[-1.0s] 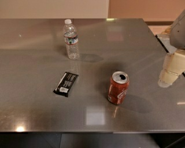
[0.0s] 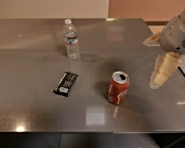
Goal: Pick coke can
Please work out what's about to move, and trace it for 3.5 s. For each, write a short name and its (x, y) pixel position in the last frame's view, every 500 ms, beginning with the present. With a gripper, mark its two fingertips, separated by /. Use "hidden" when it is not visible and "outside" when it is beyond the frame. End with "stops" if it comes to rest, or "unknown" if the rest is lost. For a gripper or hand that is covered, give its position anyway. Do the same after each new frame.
red coke can: (118, 88) (118, 88) (118, 88) (118, 88) (118, 88) (119, 87) (121, 83) (127, 73)
robot gripper: (144, 43)/(152, 87) (132, 51)/(142, 95) (123, 57)/(133, 103) (119, 62)/(126, 104) (114, 66)/(120, 104) (113, 72)/(115, 92) (116, 68)/(118, 87) (122, 56)/(123, 75)

